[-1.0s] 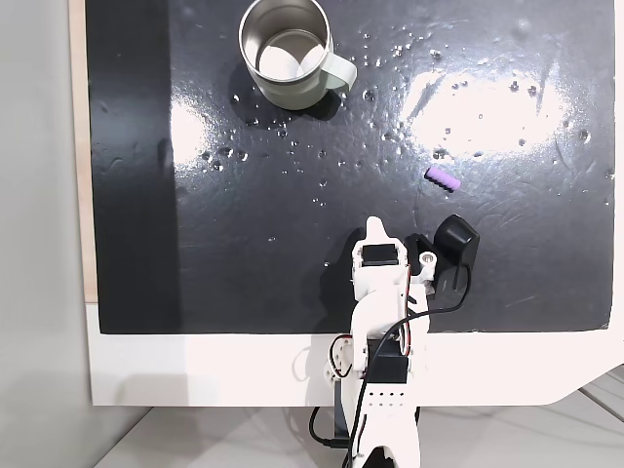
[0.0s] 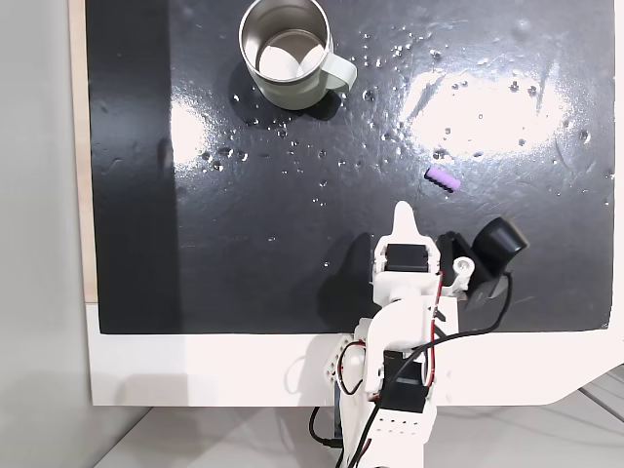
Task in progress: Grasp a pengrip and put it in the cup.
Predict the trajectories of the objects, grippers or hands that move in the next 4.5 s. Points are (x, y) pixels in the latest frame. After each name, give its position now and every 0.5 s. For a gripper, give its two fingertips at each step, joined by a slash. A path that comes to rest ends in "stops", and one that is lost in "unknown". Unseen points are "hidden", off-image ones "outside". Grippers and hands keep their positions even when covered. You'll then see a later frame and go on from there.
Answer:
purple pen grip: (443, 178) (443, 178) (443, 178) (443, 178) (443, 178) (440, 185) (448, 171) (424, 122) hidden hidden
gripper: (409, 205)/(409, 205) (432, 189)/(436, 179) (444, 196)/(460, 166) (438, 204)/(453, 177) (438, 204)/(452, 180) (441, 193)/(443, 189) (448, 190)/(449, 189) (431, 129)/(432, 127) (356, 42)/(357, 40) outside

